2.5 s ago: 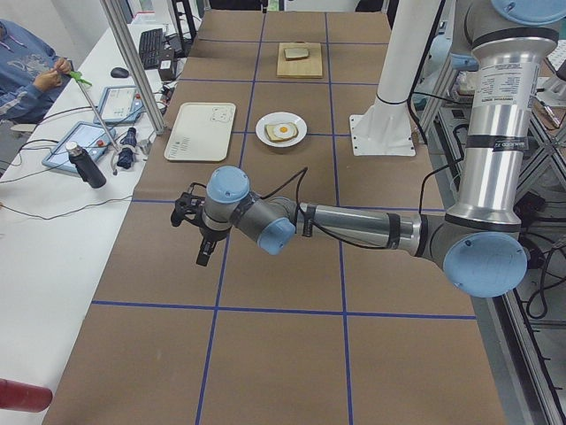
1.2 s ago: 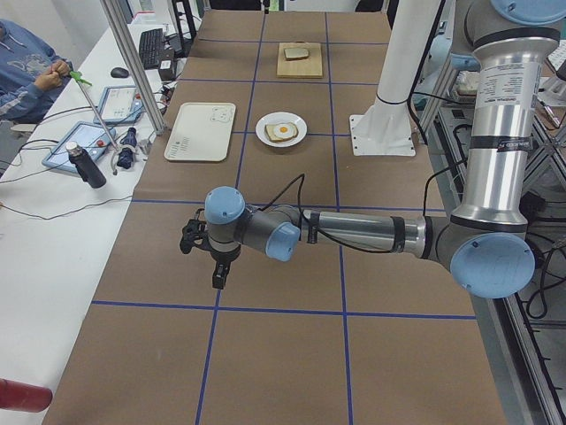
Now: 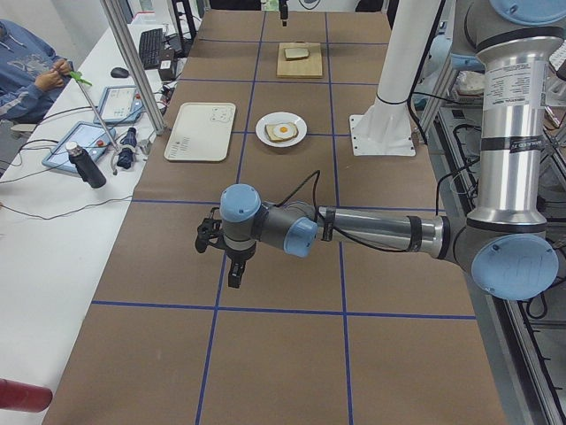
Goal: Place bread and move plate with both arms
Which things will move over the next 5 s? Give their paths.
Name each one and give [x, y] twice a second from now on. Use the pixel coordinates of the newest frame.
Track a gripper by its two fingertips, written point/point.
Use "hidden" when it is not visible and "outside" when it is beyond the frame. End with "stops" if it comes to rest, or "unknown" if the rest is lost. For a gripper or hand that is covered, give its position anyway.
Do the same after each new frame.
robot's right gripper: [285, 28]/[283, 21] [291, 40]/[288, 34] [291, 48]/[288, 43] [292, 50]/[290, 45] [293, 51]/[291, 47] [294, 52]/[291, 47] [294, 52]/[292, 49] [293, 53]/[292, 50] [292, 52]/[291, 52] [290, 50]/[290, 49] [284, 47]/[284, 47]

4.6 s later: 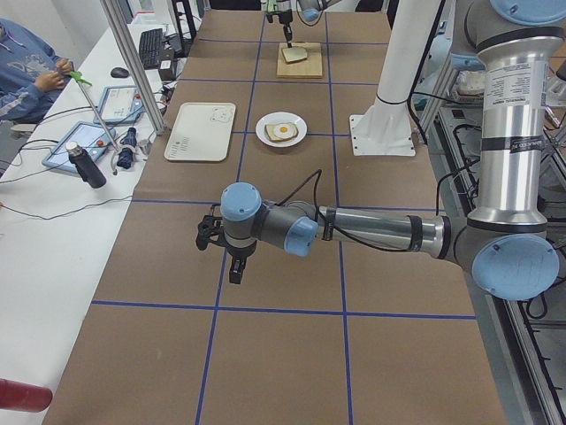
plain bread slice: [294, 55] [285, 55] [278, 62] [274, 72] [280, 89] [285, 105] [287, 117] [286, 121] stops
robot's right gripper: [290, 49]/[290, 49] [283, 46]/[282, 46] [270, 47]/[270, 47] [271, 63]/[271, 63] [283, 85]/[282, 85] [283, 100]/[283, 100] [283, 107]/[283, 107] [282, 111]/[282, 111] stops

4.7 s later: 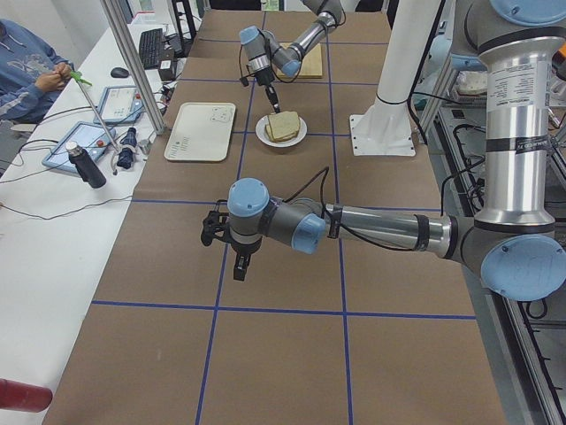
robot's left gripper: [241, 275]/[249, 247] [240, 274]/[247, 245] [239, 272]/[246, 244] [233, 246]/[235, 217] [244, 199]/[243, 173] [260, 168]/[258, 145] [275, 149]/[270, 128] [278, 151]/[273, 132] [281, 150]/[276, 132] [285, 149]/[281, 134] [288, 149]/[284, 137]
robot's right gripper: [279, 114]/[279, 114] [278, 114]/[278, 114] [277, 114]/[276, 114] [269, 107]/[268, 106] [253, 78]/[254, 76] [250, 59]/[252, 55] [253, 44]/[254, 38] [254, 35]/[254, 29] stops

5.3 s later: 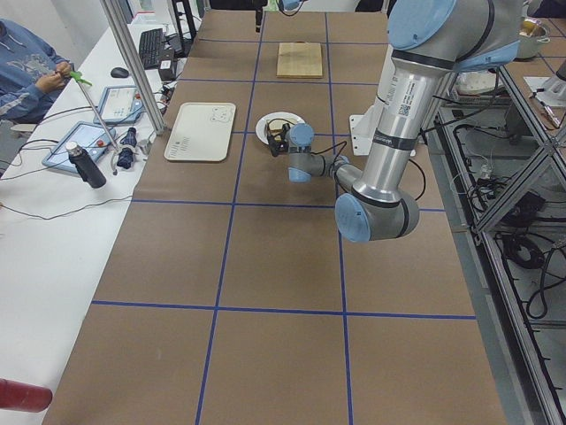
plain bread slice: [282, 126] [282, 126] [282, 126] [282, 126] [279, 122] [277, 118] [260, 115] [228, 113] [215, 116] [207, 121] [201, 125]
white round plate: [281, 129] [281, 129] [281, 129] [281, 129] [279, 126] [276, 122] [262, 119] [232, 117] [219, 121] [209, 126] [203, 130]
bread slice with fried egg: [281, 132] [281, 132] [281, 132] [281, 132] [279, 128] [277, 124] [262, 121] [231, 120] [218, 123] [209, 128] [203, 132]
robot's left gripper: [289, 149]/[285, 137] [287, 150]/[284, 138] [290, 149]/[287, 138] [291, 146]/[288, 137] [290, 142]/[289, 139] [288, 135]/[287, 134] [278, 128]/[277, 127] [246, 125]/[246, 124] [224, 130]/[223, 129] stops

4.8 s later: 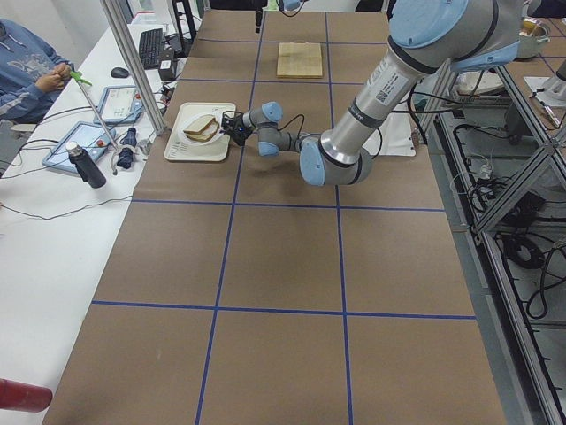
robot's left gripper: [222, 133]/[221, 132] [229, 131]/[223, 124] [249, 133]/[236, 116] [263, 159]/[255, 137] [248, 203]/[249, 181] [225, 243]/[234, 224] [219, 249]/[230, 225] [220, 255]/[230, 229] [230, 261]/[240, 235] stops
robot's right gripper: [258, 35]/[258, 28] [258, 34]/[258, 28] [258, 34]/[258, 28] [257, 33]/[257, 27] [256, 31]/[256, 24] [256, 31]/[255, 23] [253, 28]/[254, 19] [260, 27]/[260, 18] [261, 23]/[261, 15] [264, 24]/[263, 16] [265, 24]/[265, 17]

